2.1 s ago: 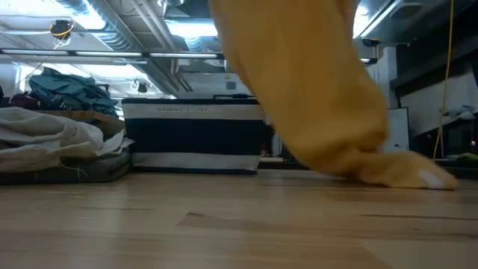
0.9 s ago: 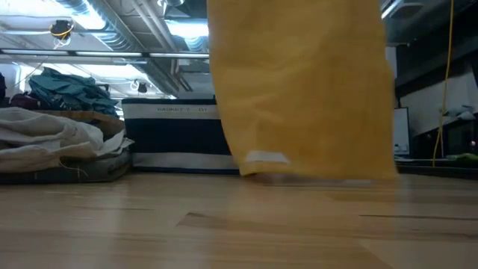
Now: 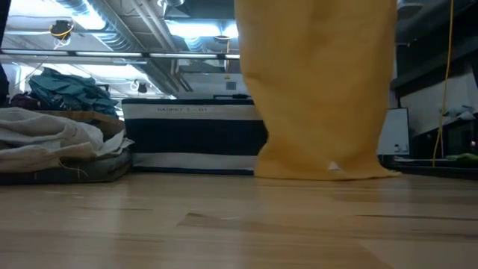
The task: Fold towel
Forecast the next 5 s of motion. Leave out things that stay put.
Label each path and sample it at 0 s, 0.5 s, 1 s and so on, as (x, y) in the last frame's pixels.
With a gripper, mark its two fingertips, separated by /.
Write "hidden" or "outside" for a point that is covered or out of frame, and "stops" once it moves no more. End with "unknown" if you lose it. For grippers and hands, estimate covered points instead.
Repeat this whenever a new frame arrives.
yellow towel: (317, 66) (334, 65) (345, 64) (334, 66) (330, 68) (338, 71) (346, 74) (354, 80) (364, 85) (363, 86) (346, 83)

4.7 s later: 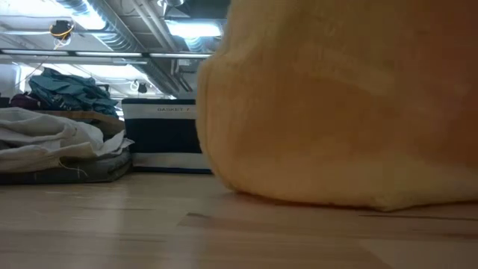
yellow towel: (362, 86) (336, 81) (290, 70) (273, 67) (283, 70) (314, 77) (324, 84) (309, 100) (288, 117) (277, 134) (279, 150)

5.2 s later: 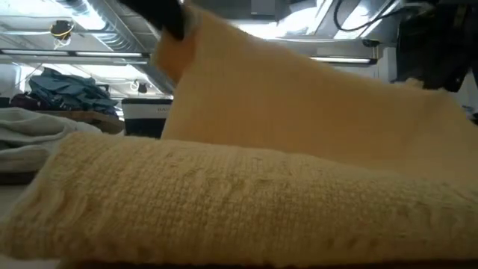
yellow towel: (280, 157) (276, 172) (273, 183) (256, 196) (246, 203) (246, 203) (246, 203) (246, 203) (246, 203) (256, 205) (273, 209)
left gripper: (179, 40)/(184, 34) (162, 94)/(167, 90) (168, 114)/(173, 110) (141, 126)/(131, 118) (120, 131)/(104, 123) (130, 118)/(127, 113) (160, 108)/(168, 103) (160, 118)/(170, 111) (161, 128)/(171, 120) (134, 176)/(167, 156) (90, 253)/(158, 215)
right gripper: (429, 92)/(423, 88) (401, 114)/(397, 110) (400, 125)/(395, 121) (414, 130)/(409, 124) (422, 133)/(417, 126) outside outside outside outside outside outside

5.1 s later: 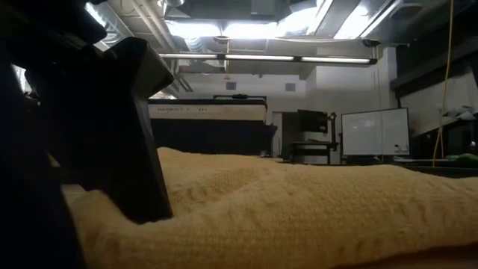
yellow towel: (276, 209) (292, 214) (297, 214) (297, 214) (297, 214) (306, 214) (310, 214) (325, 211) (314, 105) (321, 120) (329, 136)
left gripper: (81, 268)/(157, 227) (102, 268)/(159, 227) (105, 268)/(160, 226) (105, 268)/(160, 226) (105, 268)/(160, 226) (105, 268)/(160, 226) (125, 268)/(164, 223) (176, 248)/(188, 230) (73, 17)/(85, 12) (124, 47)/(134, 42) (175, 76)/(182, 72)

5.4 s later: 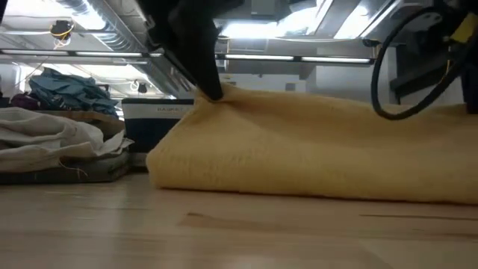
yellow towel: (335, 148) (335, 153) (329, 160) (321, 167) (321, 167) (321, 167) (321, 167) (321, 167) (321, 168) (318, 171) (305, 173)
left gripper: (215, 100)/(221, 96) (224, 109)/(228, 105) (227, 114)/(224, 110) (212, 118)/(201, 113) (169, 123)/(168, 118) (113, 118)/(119, 113) (111, 131)/(120, 125) (161, 142)/(169, 137) (197, 143)/(203, 139) (182, 161)/(192, 156) (158, 169)/(171, 163)
right gripper: (474, 114)/(469, 110) (466, 116)/(461, 111) (467, 113)/(455, 109) (473, 109)/(450, 106) outside outside (450, 122)/(443, 117) outside outside (477, 176)/(477, 170) (477, 179)/(477, 173)

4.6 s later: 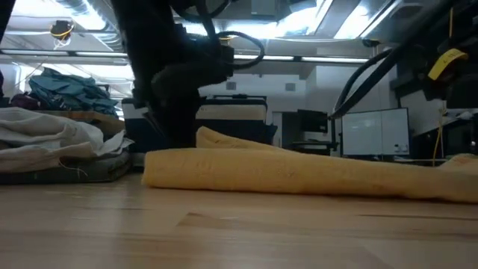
yellow towel: (317, 172) (302, 173) (291, 173) (291, 173) (288, 175) (261, 185) (288, 185) (295, 184) (302, 184) (327, 182) (379, 179)
left gripper: (179, 164)/(190, 160) (153, 170)/(167, 164) (221, 133)/(232, 126) (250, 154)/(259, 147) (169, 163)/(181, 158) (153, 169)/(170, 164) (228, 157)/(242, 151) (198, 157)/(210, 151) (167, 158)/(179, 151) (160, 146)/(170, 139) (188, 114)/(197, 109)
right gripper: (477, 176)/(477, 170) (477, 179)/(477, 173) (477, 181)/(472, 175) (461, 165)/(447, 160) (429, 176)/(412, 170) (450, 188)/(429, 181) (422, 187)/(403, 179) (423, 185)/(403, 178) (425, 184)/(403, 176) (426, 183)/(403, 176) outside

